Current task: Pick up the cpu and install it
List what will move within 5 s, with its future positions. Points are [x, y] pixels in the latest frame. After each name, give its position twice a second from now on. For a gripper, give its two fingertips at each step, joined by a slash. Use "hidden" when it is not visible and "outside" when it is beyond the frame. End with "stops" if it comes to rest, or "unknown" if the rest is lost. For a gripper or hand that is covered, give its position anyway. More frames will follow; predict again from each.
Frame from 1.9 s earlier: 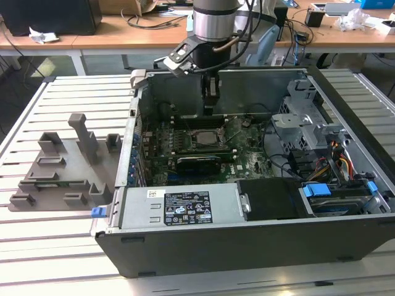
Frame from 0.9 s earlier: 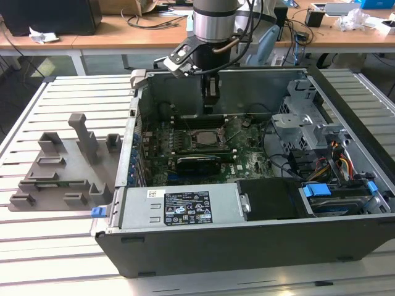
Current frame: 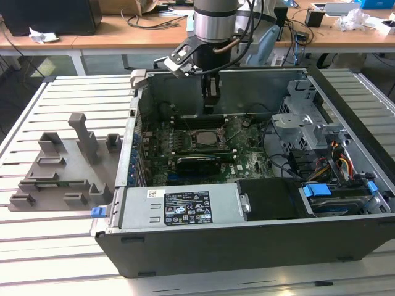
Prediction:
thin metal socket lever: [233, 137] [233, 137] [233, 137] [233, 137] [233, 137] [232, 137] [230, 136] [228, 135] [226, 134] stops
gripper: [210, 114]/[210, 114] [216, 114]/[216, 114] [231, 114]/[231, 114] [240, 114]/[240, 114] [246, 117]/[246, 116] [247, 120]/[247, 120] [246, 123]/[246, 123] [239, 123]/[239, 123] [236, 123]/[236, 123] stops

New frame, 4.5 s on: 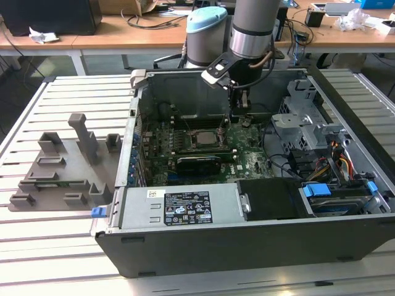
metal CPU socket load plate: [222, 131] [222, 131] [222, 131] [221, 131] [220, 130] [215, 133] [209, 136] stops
thin metal socket lever: [225, 134] [224, 134] [224, 134] [223, 134] [222, 134] [216, 137] [210, 142] stops
gripper: [235, 123]/[235, 123] [234, 123]/[234, 123] [234, 123]/[234, 123] [233, 123]/[233, 123] [232, 123]/[232, 123] [230, 123]/[230, 123] [226, 124]/[226, 123] [218, 127]/[218, 127] [209, 130]/[209, 130] [202, 133]/[202, 133] [199, 134]/[199, 134]

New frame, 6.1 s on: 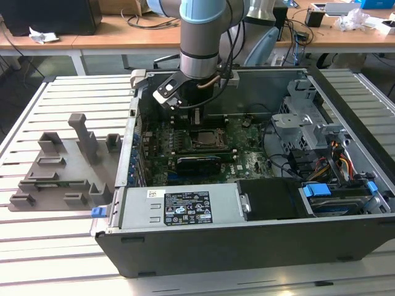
gripper: [196, 136]/[196, 136] [198, 136]/[198, 136] [203, 136]/[203, 136] [203, 133]/[203, 133] [205, 132]/[205, 132] [210, 133]/[210, 133] [212, 133]/[212, 133] [213, 129]/[213, 128] [213, 122]/[213, 122] [214, 117]/[214, 116] [214, 117]/[214, 116]

